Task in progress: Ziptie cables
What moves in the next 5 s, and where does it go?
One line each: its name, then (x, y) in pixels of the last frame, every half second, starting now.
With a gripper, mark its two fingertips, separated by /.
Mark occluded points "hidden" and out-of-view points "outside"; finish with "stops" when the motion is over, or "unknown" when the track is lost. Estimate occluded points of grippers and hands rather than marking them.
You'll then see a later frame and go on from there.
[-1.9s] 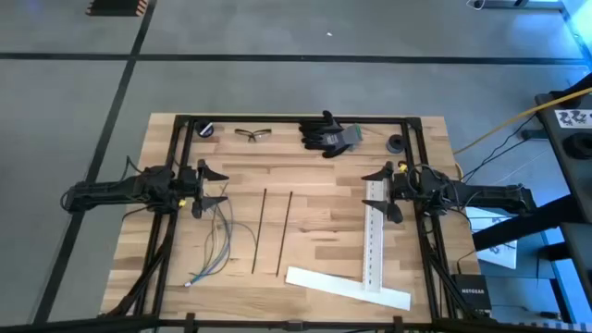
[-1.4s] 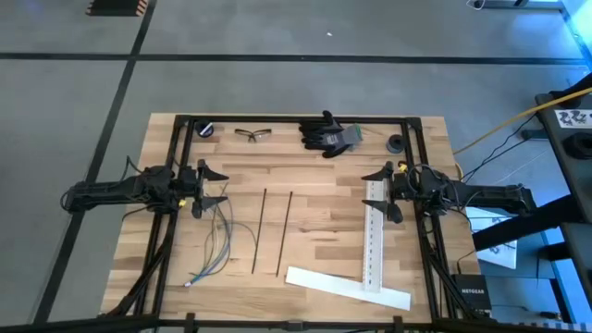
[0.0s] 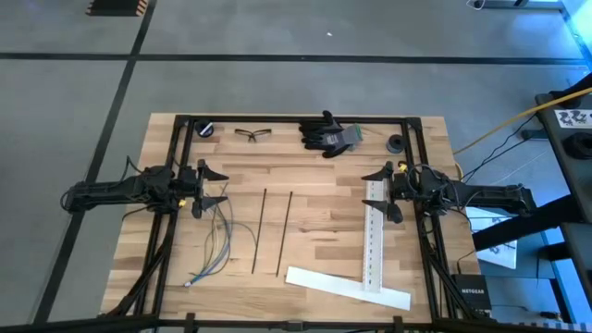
robot's left gripper: (230, 180)/(229, 198) (230, 180)/(229, 198) (230, 180)/(229, 197) (229, 175)/(229, 191) (229, 175)/(229, 189) (237, 180)/(242, 191) (247, 193)/(257, 203) (258, 195)/(269, 202) (264, 201)/(273, 208) (268, 208)/(273, 214) (273, 208)/(274, 210)
robot's right gripper: (362, 202)/(361, 181) (362, 202)/(361, 181) (363, 202)/(361, 182) (362, 196)/(361, 180) (362, 196)/(361, 181) (363, 189)/(362, 177) (363, 190)/(362, 177) (360, 193)/(360, 178) stops

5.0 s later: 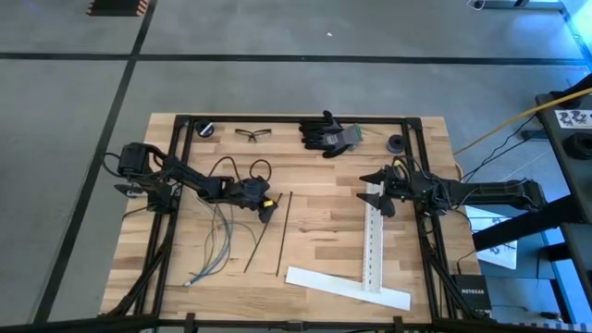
black zip tie: (263, 232) (256, 219) (253, 214) (253, 210) (254, 210) (255, 209) (257, 199) (256, 196) (258, 200) (262, 203) (264, 203)
robot's left gripper: (273, 208)/(274, 210) (275, 203)/(275, 203) (270, 186)/(270, 186) (272, 192)/(273, 193) (271, 183)/(275, 188) (275, 175)/(279, 179) (277, 177)/(277, 177) (283, 176)/(283, 176) (283, 183)/(283, 183) (283, 187)/(283, 187) (283, 188)/(283, 188)
robot's right gripper: (357, 195)/(359, 180) (355, 194)/(356, 178) (338, 195)/(341, 176) (314, 208)/(315, 188) (318, 206)/(319, 185) (318, 203)/(320, 182) (320, 203)/(322, 183) (323, 199)/(324, 177) (298, 204)/(299, 182) (267, 211)/(263, 194) (266, 208)/(265, 204)

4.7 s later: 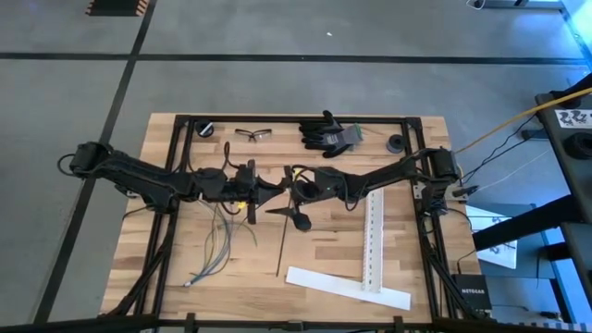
black zip tie: (263, 203) (265, 203) (268, 203) (272, 201) stops
robot's left gripper: (283, 189)/(283, 189) (283, 188)/(283, 188) (281, 183)/(281, 189) (258, 184)/(259, 193) (259, 202)/(256, 210) (266, 205)/(261, 208) (267, 215)/(262, 216) (269, 217)/(263, 216) (269, 219)/(266, 219) (278, 230)/(278, 230) (285, 224)/(285, 224)
robot's right gripper: (266, 211)/(264, 197) (266, 206)/(265, 206) (271, 203)/(271, 203) (280, 192)/(280, 192) (283, 197)/(283, 197) (284, 198)/(284, 198) (284, 200)/(284, 200) (285, 200)/(285, 200) (285, 200)/(285, 200) (285, 195)/(285, 195) (280, 193)/(280, 193)

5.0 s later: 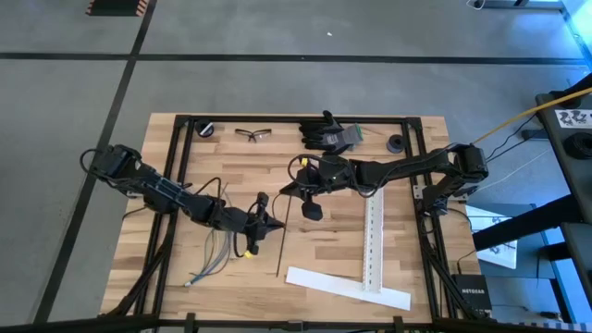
black zip tie: (275, 203) (279, 199) (281, 195) stops
robot's left gripper: (285, 224)/(285, 224) (291, 225)/(291, 225) (292, 206)/(292, 206) (292, 203)/(292, 203) stops
robot's right gripper: (280, 193)/(280, 193) (279, 185)/(279, 185) (280, 184)/(280, 184) (280, 184)/(280, 184) (281, 182)/(281, 182) stops

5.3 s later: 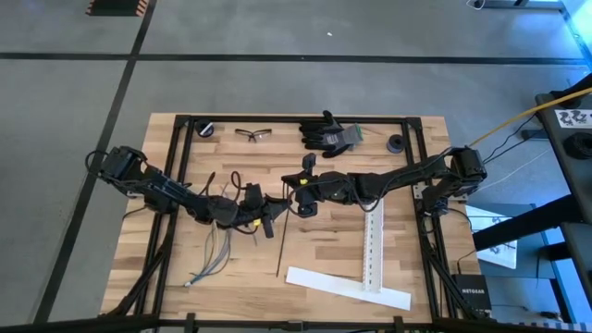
black zip tie: (283, 191) (284, 192) (285, 192) (286, 193) (287, 194) (287, 195) (287, 197) (287, 198) (284, 200) (281, 206) (282, 208)
robot's right gripper: (282, 178)/(282, 178) (282, 181)/(282, 181) (283, 181)/(283, 181) (285, 181)/(285, 181) (289, 180)/(289, 180) (289, 182)/(289, 182) (287, 188)/(287, 188) (287, 195)/(287, 195) (286, 201)/(286, 201) (285, 202)/(285, 202) (284, 203)/(285, 196)

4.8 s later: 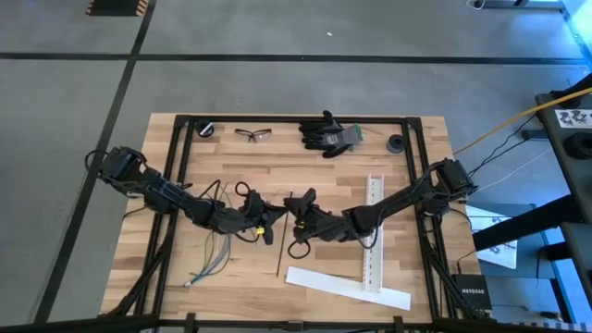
robot's left gripper: (287, 209)/(287, 209) (287, 209)/(287, 209) (287, 209)/(287, 209) (285, 214)/(285, 214) (285, 217)/(285, 217) (284, 221)/(284, 221) (278, 214)/(279, 221) (275, 216)/(277, 223) (276, 216)/(276, 216) (281, 207)/(281, 207) (282, 206)/(282, 206)
robot's right gripper: (284, 204)/(284, 200) (289, 196)/(291, 186) (308, 209)/(310, 196) (313, 211)/(317, 207) (304, 211)/(309, 212) (298, 208)/(304, 209) (313, 204)/(320, 197) (315, 206)/(321, 197) (325, 204)/(331, 195) (318, 210)/(326, 206) (314, 197)/(321, 199)

